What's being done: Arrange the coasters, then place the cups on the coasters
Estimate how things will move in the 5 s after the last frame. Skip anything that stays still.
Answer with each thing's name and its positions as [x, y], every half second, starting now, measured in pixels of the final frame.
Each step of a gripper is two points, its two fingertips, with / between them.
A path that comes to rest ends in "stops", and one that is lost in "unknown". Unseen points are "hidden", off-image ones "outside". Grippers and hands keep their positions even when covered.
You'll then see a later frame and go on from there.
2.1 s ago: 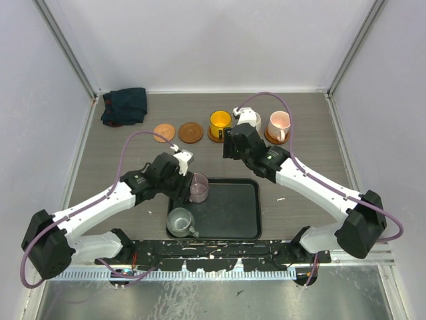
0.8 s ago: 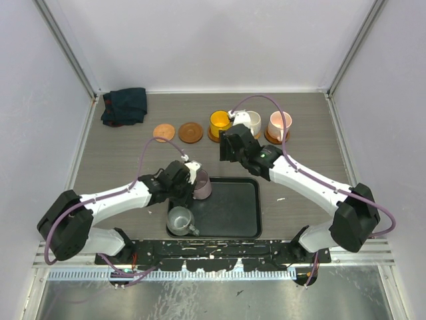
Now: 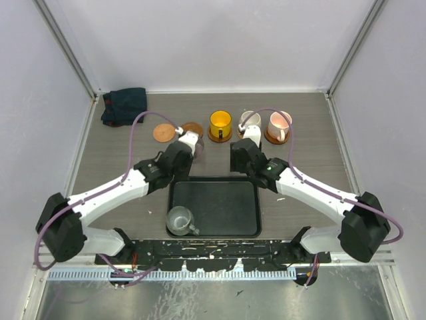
purple mug: [194, 147] [189, 126] stops
robot's left gripper: [185, 166]/[188, 168] [181, 139]/[184, 140] [182, 140]/[185, 140] [184, 140]/[187, 141] [185, 140]/[188, 140] [185, 140]/[188, 141] [182, 141]/[192, 141] [181, 144]/[195, 145] [170, 145]/[189, 146] [155, 171]/[175, 172] [140, 180]/[160, 179]
robot's right gripper: [233, 161]/[247, 160] [247, 169]/[261, 169] [247, 169]/[261, 169] [246, 169]/[260, 169] [245, 170]/[259, 170] [244, 170]/[258, 170] [243, 170]/[256, 170] [243, 172]/[256, 172] [240, 173]/[252, 172] [204, 187]/[213, 179] [191, 207]/[197, 196]

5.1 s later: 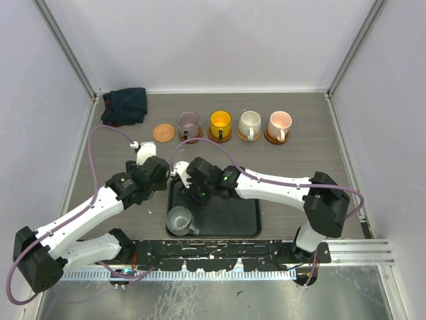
grey-green mug: [181, 222] [181, 222] [181, 222] [181, 221] [189, 208] [193, 197] [194, 194] stops
robot's left gripper: [139, 180]/[159, 178] [132, 186]/[152, 182] [134, 187]/[154, 183] [133, 187]/[152, 182] [137, 187]/[156, 182] [140, 185]/[160, 181] [157, 184]/[177, 188] [175, 187]/[193, 194] [178, 197]/[196, 204] [181, 199]/[196, 203] [180, 204]/[191, 207]
robot's right gripper: [190, 208]/[196, 197] [184, 211]/[190, 200] [179, 213]/[184, 203] [181, 212]/[183, 206] [196, 196]/[199, 193] [197, 182]/[205, 179] [199, 175]/[209, 172] [234, 147]/[256, 148] [240, 150]/[260, 151] [240, 153]/[259, 152] [237, 155]/[255, 154]

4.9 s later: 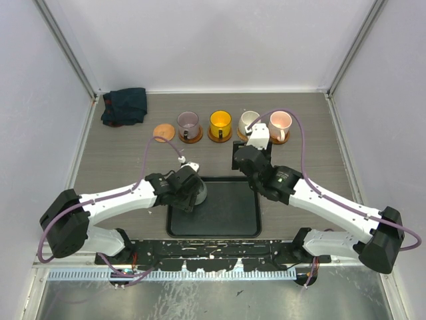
grey-green mug: [195, 193] [195, 192] [195, 190] [194, 190] [193, 183] [174, 162] [160, 143] [158, 128] [160, 123] [162, 125] [164, 128]
robot's left gripper: [181, 202]/[193, 206] [180, 203]/[191, 206] [186, 203]/[189, 204] [186, 203]/[189, 204] [183, 194]/[187, 196] [169, 176]/[173, 177] [154, 156]/[157, 156] [153, 138]/[156, 138] [157, 135]/[160, 135] [158, 137]/[162, 137] [161, 139]/[164, 139]
robot's right gripper: [237, 154]/[256, 153] [234, 155]/[252, 154] [232, 156]/[250, 155] [232, 157]/[249, 156] [235, 160]/[254, 159] [242, 162]/[259, 162] [253, 156]/[269, 158] [270, 143]/[287, 146] stops

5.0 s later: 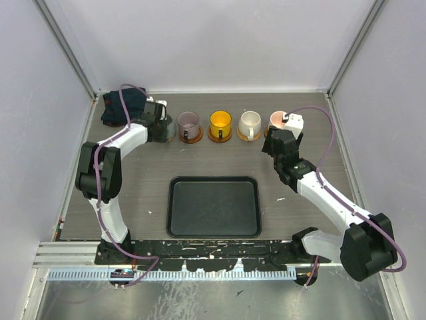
robot's left gripper: [161, 139]/[164, 139] [159, 138]/[162, 138] [159, 138]/[162, 137] [158, 138]/[162, 137] [150, 134]/[166, 132] [148, 136]/[164, 134] [144, 140]/[160, 138] [143, 141]/[159, 139] [145, 141]/[161, 138] [128, 152]/[151, 146] [117, 163]/[141, 154]
robot's right gripper: [270, 140]/[286, 144] [268, 141]/[284, 144] [266, 142]/[282, 145] [264, 143]/[280, 146] [263, 144]/[278, 146] [263, 144]/[279, 146] [264, 145]/[279, 147] [264, 144]/[279, 147] [267, 144]/[282, 147] [292, 144]/[310, 152] [295, 144]/[316, 157]

